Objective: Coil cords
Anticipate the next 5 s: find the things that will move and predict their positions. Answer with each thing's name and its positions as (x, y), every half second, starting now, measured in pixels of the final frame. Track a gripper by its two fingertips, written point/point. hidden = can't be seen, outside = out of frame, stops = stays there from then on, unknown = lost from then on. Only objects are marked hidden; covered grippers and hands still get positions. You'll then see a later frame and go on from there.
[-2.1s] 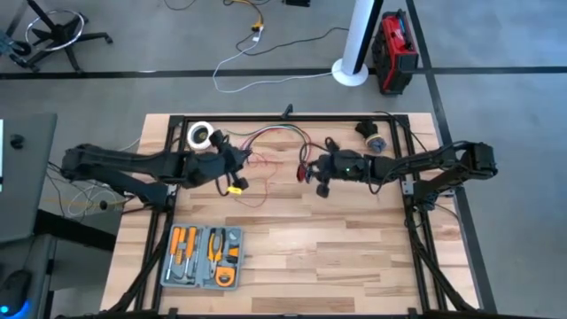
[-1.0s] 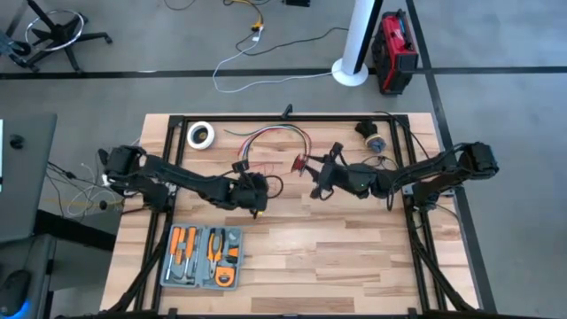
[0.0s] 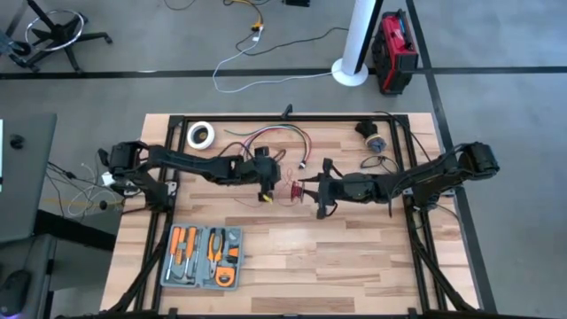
black wire spool: (297, 191) (297, 195) (297, 200) (297, 201) (296, 200) (298, 194) (300, 191) (301, 192) (301, 193) (307, 211) (305, 191)
left gripper: (277, 180)/(283, 158) (284, 187)/(290, 169) (291, 195)/(297, 181) (294, 198)/(299, 185) (295, 193)/(299, 183) (296, 187)/(298, 182) (296, 186)/(297, 185) (295, 188)/(295, 187) (293, 191)/(293, 189) (290, 160)/(290, 159) (271, 170)/(271, 168)
right gripper: (299, 191)/(298, 180) (299, 195)/(298, 184) (299, 199)/(298, 188) (299, 200)/(298, 190) (298, 199)/(297, 188) (301, 192)/(299, 182) (303, 190)/(302, 179) (304, 191)/(303, 180) (304, 192)/(304, 182) (308, 209)/(306, 198) (307, 191)/(308, 181)

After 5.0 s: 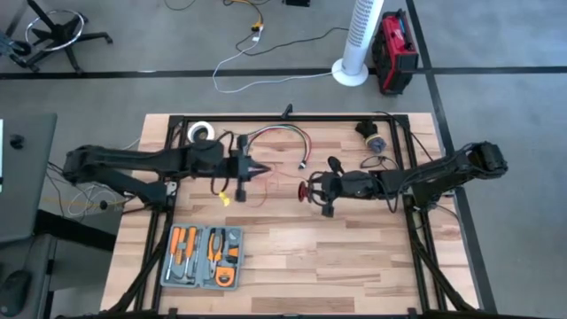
black wire spool: (305, 191) (306, 165) (304, 175) (308, 209) (314, 212) (314, 201) (317, 186) (318, 183) (311, 182) (307, 183) (306, 185)
thin red wire: (264, 181) (264, 188) (264, 191) (268, 187) (267, 178) (262, 177) (258, 182) (252, 190) (251, 195) stops
left gripper: (271, 170)/(271, 168) (268, 197)/(268, 195) (276, 197)/(276, 162) (278, 177)/(274, 135) (274, 152)/(273, 149) (257, 155)/(257, 153) (247, 169)/(247, 168) (255, 186)/(255, 180) (276, 190)/(276, 178) (290, 199)/(292, 187) (294, 198)/(296, 187)
right gripper: (307, 191)/(308, 181) (308, 166)/(314, 157) (307, 175)/(310, 165) (310, 208)/(307, 197) (315, 211)/(314, 200) (315, 200)/(316, 190) (319, 186)/(322, 177) (320, 183)/(323, 174) (313, 182)/(316, 172) (309, 183)/(310, 173) (308, 184)/(308, 173)

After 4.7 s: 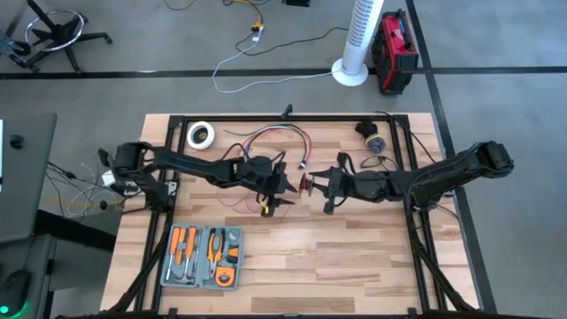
black wire spool: (306, 184) (307, 185) (305, 187) (305, 188) (309, 199) (314, 181) (311, 178) (310, 203) (312, 210) (312, 198) (310, 191)
left gripper: (295, 204)/(298, 191) (293, 194)/(294, 184) (294, 191)/(294, 181) (299, 184)/(299, 181) (296, 171)/(296, 169) (291, 188)/(291, 186) (284, 197)/(285, 195) (289, 177)/(289, 175) (290, 166)/(290, 164) (285, 175)/(285, 174) (281, 187)/(283, 173)
right gripper: (308, 183)/(308, 173) (308, 184)/(308, 174) (307, 186)/(307, 175) (307, 187)/(307, 176) (311, 198)/(312, 188) (315, 181)/(318, 171) (314, 178)/(316, 168) (312, 201)/(311, 190) (314, 208)/(312, 197) (314, 197)/(315, 186) (311, 190)/(313, 179)

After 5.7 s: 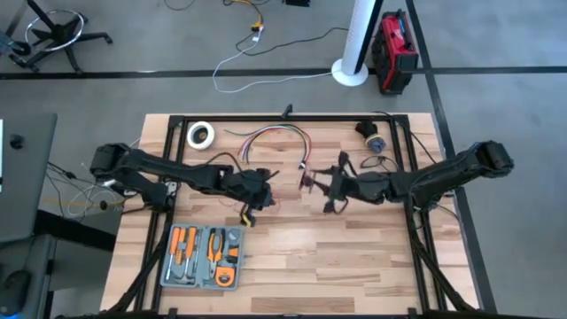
black wire spool: (307, 181) (311, 216) (311, 200) (312, 176) (308, 187) (310, 215) (314, 213) (315, 194) (316, 170) (313, 170) (305, 181)
left gripper: (276, 204)/(279, 171) (276, 167)/(275, 141) (265, 147)/(264, 144) (256, 195)/(256, 193) (259, 203)/(259, 201) (260, 169)/(259, 167) (251, 135)/(250, 133) (248, 149)/(247, 147) (251, 177)/(251, 175) (257, 190)/(257, 186) (268, 193)/(269, 184)
right gripper: (308, 181)/(311, 170) (313, 214)/(308, 205) (313, 199)/(313, 189) (313, 176)/(317, 165) (310, 186)/(310, 176) (312, 213)/(307, 202) (316, 212)/(312, 202) (317, 194)/(318, 184) (318, 171)/(322, 161) (315, 170)/(317, 161) (308, 181)/(308, 170)

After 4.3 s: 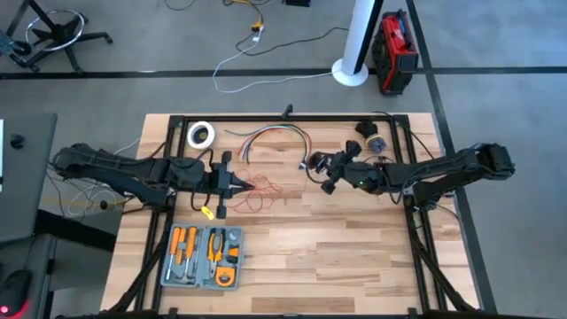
black wire spool: (317, 161) (306, 183) (305, 180) (305, 190) (304, 185) (303, 181) (304, 178) (304, 178) (308, 187) (314, 200) (320, 211)
left gripper: (255, 188)/(255, 186) (260, 193)/(260, 186) (281, 193)/(281, 182) (287, 195)/(289, 182) (290, 197)/(292, 184) (294, 190)/(295, 178) (300, 188)/(299, 175) (301, 182)/(300, 175) (297, 177)/(297, 173) (294, 174)/(294, 171) (291, 172)/(291, 170)
right gripper: (319, 162)/(323, 153) (308, 183)/(308, 172) (307, 180)/(307, 168) (307, 189)/(305, 177) (306, 184)/(304, 173) (306, 180)/(303, 169) (306, 177)/(304, 166) (307, 177)/(305, 166) (310, 186)/(307, 175) (315, 199)/(311, 189) (321, 209)/(316, 201)

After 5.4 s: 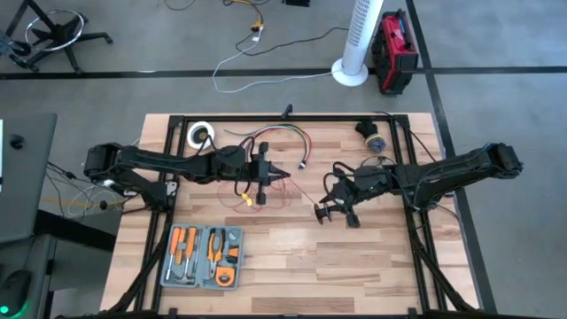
black wire spool: (322, 213) (324, 210) (324, 206) (322, 208) (317, 208) (313, 204) (298, 191) (295, 187) (296, 187) (299, 187) (311, 198)
left gripper: (291, 175)/(291, 174) (288, 173)/(288, 171) (285, 172)/(285, 170) (280, 176)/(280, 174) (274, 178)/(274, 176) (271, 177)/(271, 176) (267, 178)/(267, 175) (273, 189)/(273, 180) (280, 181)/(279, 172) (289, 186)/(291, 175) (303, 198)/(306, 186)
right gripper: (324, 211)/(320, 202) (326, 208)/(323, 199) (326, 206)/(325, 197) (324, 207)/(323, 199) (321, 207)/(320, 199) (319, 204)/(318, 197) (325, 196)/(324, 190) (339, 191)/(338, 183) stops

